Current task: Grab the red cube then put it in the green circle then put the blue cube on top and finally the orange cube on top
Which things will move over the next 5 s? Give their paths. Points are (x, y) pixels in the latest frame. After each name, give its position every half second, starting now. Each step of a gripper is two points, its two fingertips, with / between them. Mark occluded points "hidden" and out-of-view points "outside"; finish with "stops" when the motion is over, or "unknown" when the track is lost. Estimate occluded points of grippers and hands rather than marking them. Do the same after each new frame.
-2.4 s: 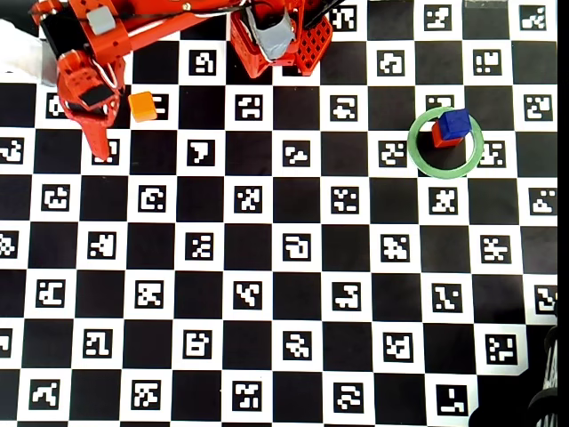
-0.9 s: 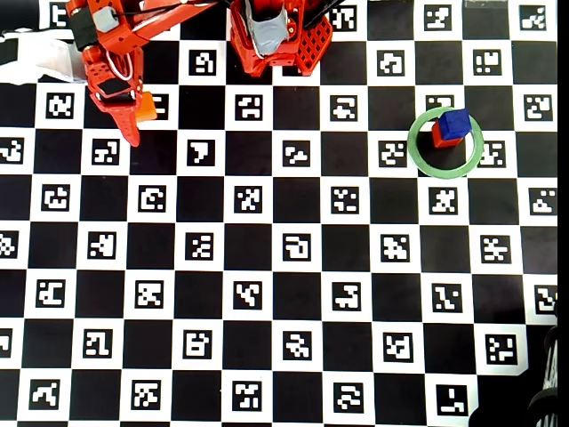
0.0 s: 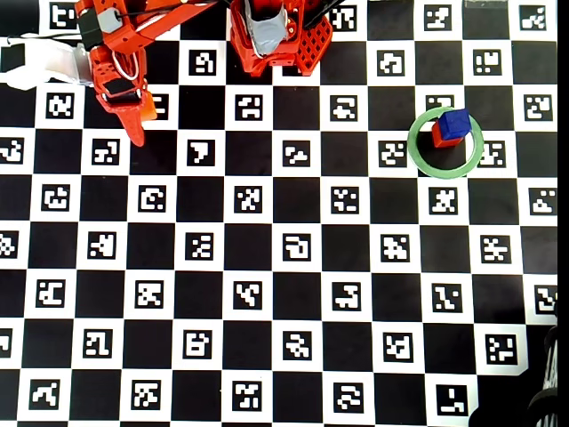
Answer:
orange cube: (142, 107) (142, 107) (142, 107) (147, 104) (147, 114) (138, 133) hidden hidden hidden (456, 137) (486, 125)
red robot gripper: (140, 145)/(131, 93) (145, 151)/(136, 96) (148, 149)/(138, 95) (145, 121)/(141, 94) (144, 133)/(140, 105) (155, 175)/(155, 145) (209, 226)/(214, 198) (284, 224)/(289, 196) (382, 192)/(391, 167) (460, 159)/(468, 131) (491, 144)/(496, 117)

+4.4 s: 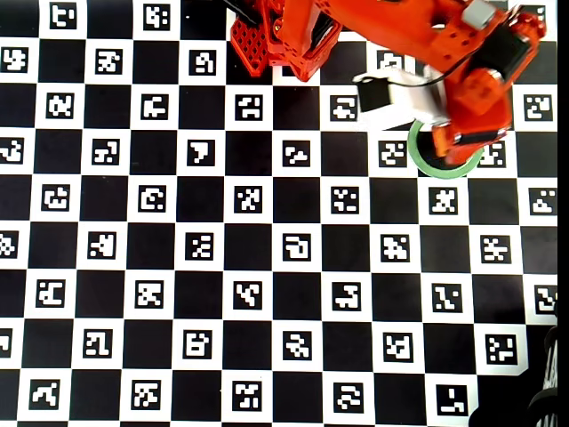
orange cube: (448, 140) (487, 125) (484, 122) (476, 121) (469, 120) (461, 118) stops
red robot gripper: (453, 162)/(461, 134) (492, 145)/(497, 117) (487, 141)/(493, 114) (480, 140)/(486, 113) (472, 139)/(479, 111) (465, 138)/(471, 110) (465, 138)/(471, 110) (464, 138)/(470, 110) (471, 146)/(478, 105) (477, 151)/(482, 104) (433, 190)/(439, 152)

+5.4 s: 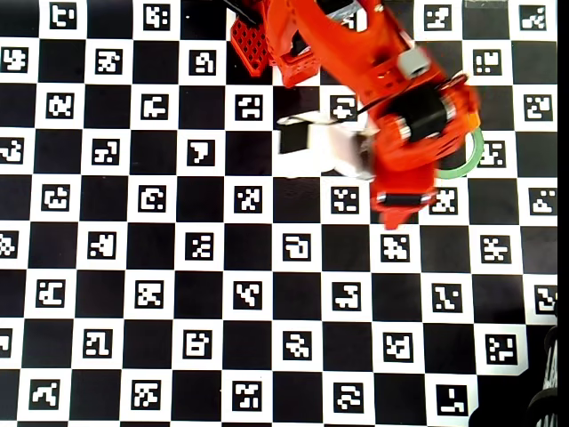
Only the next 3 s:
red robot gripper: (389, 228)/(396, 200) (342, 215)/(342, 196) (294, 203)/(288, 192) (264, 193)/(255, 188) (261, 186)/(253, 184) (268, 165)/(259, 164) (269, 160)/(261, 159)

